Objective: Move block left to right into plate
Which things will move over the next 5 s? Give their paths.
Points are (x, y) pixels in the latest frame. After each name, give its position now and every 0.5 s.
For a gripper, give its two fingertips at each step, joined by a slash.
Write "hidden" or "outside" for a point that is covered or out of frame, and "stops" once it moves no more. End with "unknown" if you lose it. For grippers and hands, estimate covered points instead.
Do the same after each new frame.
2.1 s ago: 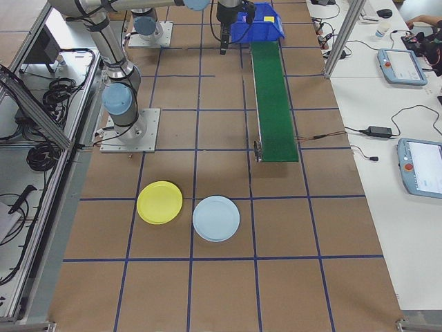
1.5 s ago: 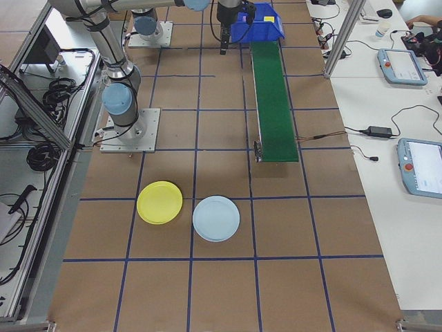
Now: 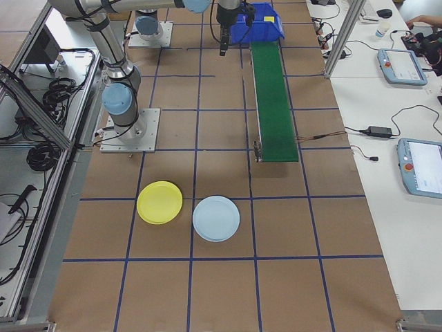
purple block: hidden hidden hidden hidden hidden hidden hidden (269, 24) (269, 33) (270, 42) hidden
left gripper: (222, 56)/(224, 51) (223, 56)/(224, 51) (223, 57)/(225, 52) (224, 57)/(225, 52) (224, 57)/(225, 53) (224, 57)/(225, 53) (224, 57)/(225, 53) (224, 57)/(225, 53) (224, 57)/(225, 53) (224, 57)/(226, 53) (240, 76)/(242, 71)
right gripper: outside outside outside outside (264, 8)/(263, 5) (265, 14)/(264, 10) (265, 21)/(265, 16) (267, 24)/(266, 19) (269, 21)/(268, 16) (272, 17)/(271, 13) (272, 16)/(272, 12)

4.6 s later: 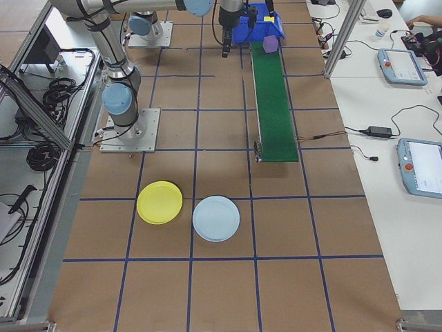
purple block: (270, 44) hidden hidden (272, 55) (273, 58) (274, 62) (274, 66) (275, 71) hidden hidden hidden
yellow block: (269, 21) (269, 21) (269, 21) (269, 21) (270, 16) (271, 9) (270, 11) (267, 25) (266, 36) (265, 45) (266, 50)
left gripper: (224, 57)/(226, 53) (244, 81)/(246, 76) (263, 104)/(266, 99) (279, 117)/(279, 111) (280, 118)/(281, 112) stops
right gripper: (272, 17)/(271, 12) (272, 16)/(272, 12) (273, 16)/(272, 12) (272, 20)/(271, 16) (273, 16)/(272, 11) (273, 10)/(272, 5) (272, 13)/(271, 8) (268, 28)/(268, 22) (267, 28)/(266, 22) (267, 23)/(266, 18) outside

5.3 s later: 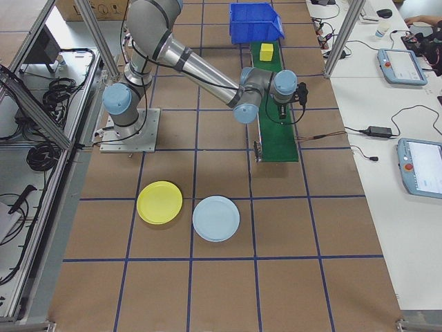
purple block: hidden hidden (278, 100) (279, 106) (282, 112) (286, 119) (278, 144) (253, 193) (226, 211) (209, 223) (209, 223)
yellow block: (267, 53) (267, 56) (267, 59) (268, 64) (269, 69) (270, 73) (270, 77) (271, 82) (272, 87) (272, 92) (273, 97)
left gripper: (282, 118)/(282, 112) (282, 119)/(282, 112) (281, 119)/(281, 113) (281, 119)/(281, 112) (283, 122)/(283, 114) (288, 128)/(287, 118) (280, 152)/(279, 142) (256, 204)/(256, 192) (225, 222)/(227, 209) (213, 225)/(216, 212) (236, 198)/(238, 188)

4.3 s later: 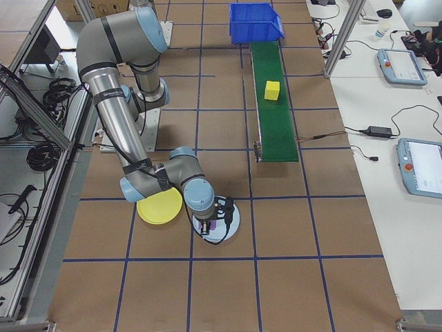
yellow block: (272, 91) (273, 96) (274, 101) (274, 106) (275, 111) (275, 117) (272, 125) (268, 135) (264, 144) (231, 162) (195, 180)
left gripper: (204, 234)/(208, 221) (228, 207)/(230, 196) (252, 181)/(253, 172) (272, 157)/(272, 150) (276, 146)/(276, 138) (280, 134)/(280, 127) (279, 136)/(279, 128) (276, 144)/(275, 135) (272, 151)/(272, 142) (237, 169)/(238, 160) (199, 188)/(202, 179)

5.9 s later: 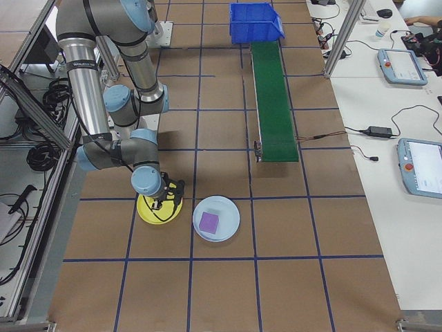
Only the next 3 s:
left gripper: (154, 209)/(160, 199) (165, 196)/(170, 188) (183, 170)/(187, 164) (210, 120)/(212, 115) (218, 91)/(219, 86) (225, 62)/(226, 57) (224, 60)/(225, 56)

